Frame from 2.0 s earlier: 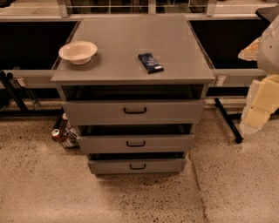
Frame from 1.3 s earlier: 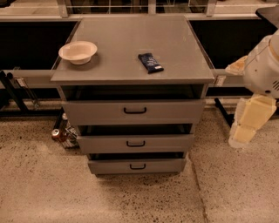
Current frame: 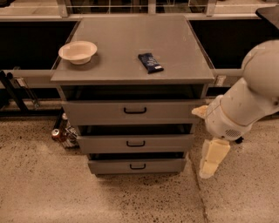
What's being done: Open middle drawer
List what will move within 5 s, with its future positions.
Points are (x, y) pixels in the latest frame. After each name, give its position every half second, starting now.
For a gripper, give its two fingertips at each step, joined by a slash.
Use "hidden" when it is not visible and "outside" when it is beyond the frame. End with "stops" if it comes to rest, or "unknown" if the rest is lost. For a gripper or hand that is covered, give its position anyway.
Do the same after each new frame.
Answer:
robot gripper: (192, 111)/(204, 176) (182, 132)/(197, 189) (178, 140)/(193, 193) (175, 142)/(189, 192) (173, 139)/(186, 185) (170, 135)/(182, 177) (170, 132)/(180, 170) (169, 131)/(179, 168) (168, 130)/(177, 166) (164, 130)/(173, 165) (160, 132)/(169, 163)

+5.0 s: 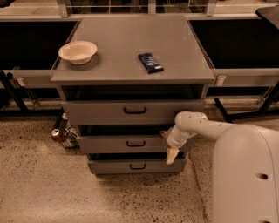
grey drawer with black handle: (136, 140) (136, 142) (136, 143) (136, 144) (136, 144) (136, 144) (136, 145) (136, 145) (136, 145) (136, 149) (136, 154)
robot gripper: (160, 132)/(169, 163) (159, 134)/(165, 155) (159, 136)/(161, 148) (159, 138)/(160, 150) (159, 138)/(160, 149) (158, 136)/(163, 154) (157, 131)/(169, 165) (155, 135)/(168, 169) (154, 141)/(169, 176) (154, 149)/(163, 173) (156, 159)/(161, 172)

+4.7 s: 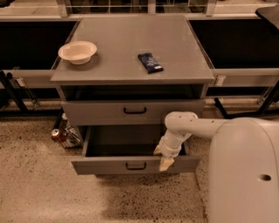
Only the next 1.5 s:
grey drawer with black handle: (136, 151) (136, 155) (136, 157) (136, 157)
robot gripper: (154, 153)/(160, 170) (157, 162)/(161, 173) (155, 157)/(166, 179) (152, 149)/(170, 184)

